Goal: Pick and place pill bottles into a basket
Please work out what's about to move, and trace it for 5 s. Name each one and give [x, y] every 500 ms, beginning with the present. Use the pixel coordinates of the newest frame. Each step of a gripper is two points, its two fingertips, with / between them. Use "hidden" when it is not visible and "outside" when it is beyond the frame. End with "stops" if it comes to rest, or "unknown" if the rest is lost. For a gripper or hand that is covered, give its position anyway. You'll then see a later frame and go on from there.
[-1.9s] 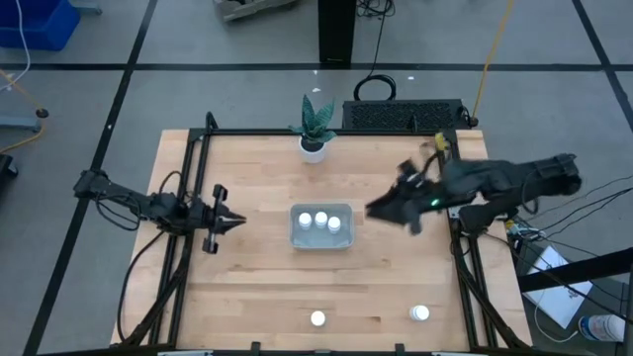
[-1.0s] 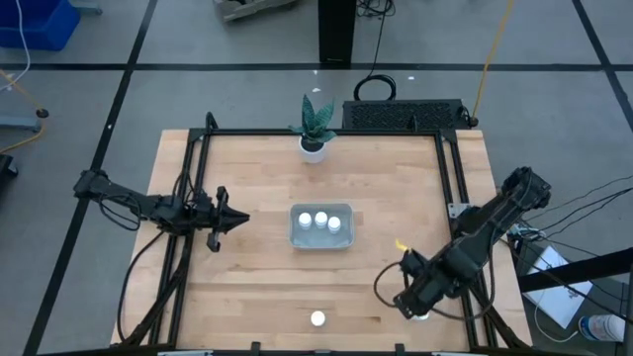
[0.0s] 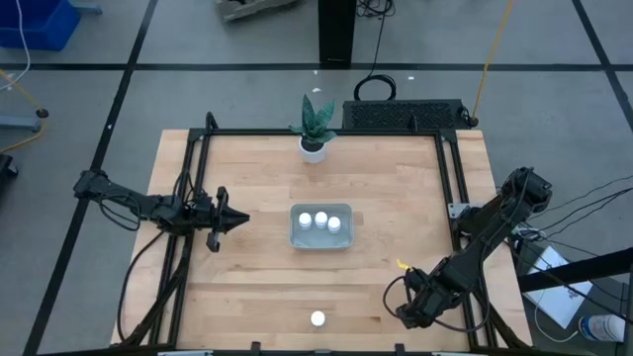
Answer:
robot's right gripper: [414, 324]/[434, 315] [413, 322]/[433, 313] [414, 322]/[430, 315] [416, 323]/[424, 319] [378, 253]/[382, 252] [378, 170]/[377, 166] [320, 177]/[324, 171] [331, 220]/[336, 213] [335, 239]/[339, 231] [343, 236]/[347, 228] [346, 239]/[350, 230]

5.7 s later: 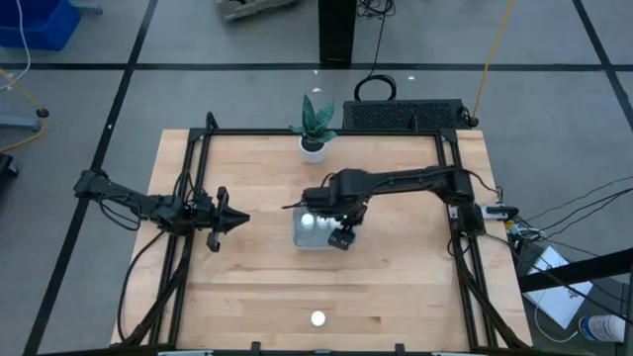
robot's left gripper: [249, 217]/[249, 219] [249, 217]/[249, 219] [249, 217]/[249, 219] [249, 217]/[249, 219] [247, 214]/[246, 215] [222, 177]/[220, 178] [296, 219]/[296, 221] [336, 252]/[337, 254] [330, 281]/[338, 298] [316, 295]/[332, 310] [311, 304]/[329, 318]
robot's right gripper: [348, 238]/[355, 224] [339, 224]/[339, 223] [373, 232]/[373, 232] [390, 211]/[390, 211] [396, 220]/[396, 219] stops

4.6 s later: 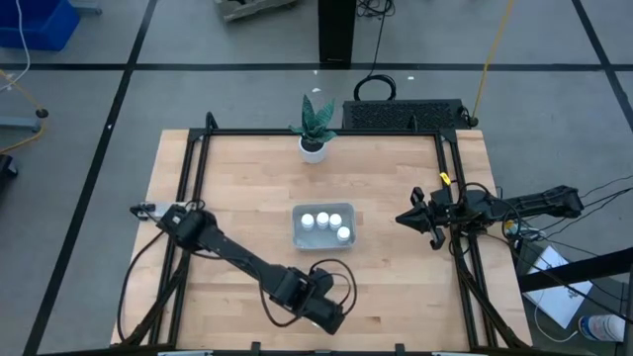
robot's left gripper: [314, 301]/[330, 315] [311, 304]/[330, 318] [307, 310]/[327, 323] [304, 311]/[324, 324] [305, 308]/[324, 321] [310, 310]/[320, 317] [313, 283]/[323, 289] [307, 220]/[317, 226] [313, 218]/[320, 227] [313, 230]/[318, 240] [318, 230]/[325, 243]

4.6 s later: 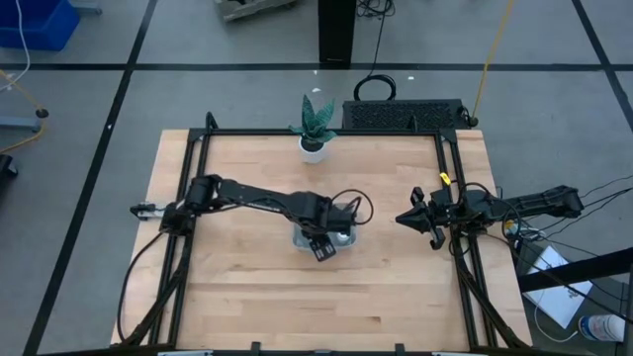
robot's left gripper: [313, 230]/[318, 240] [317, 229]/[324, 244] [317, 227]/[323, 239] [324, 225]/[324, 227] [264, 228]/[265, 230] [253, 235]/[253, 236] [239, 231]/[238, 233] [246, 225]/[245, 227] stops

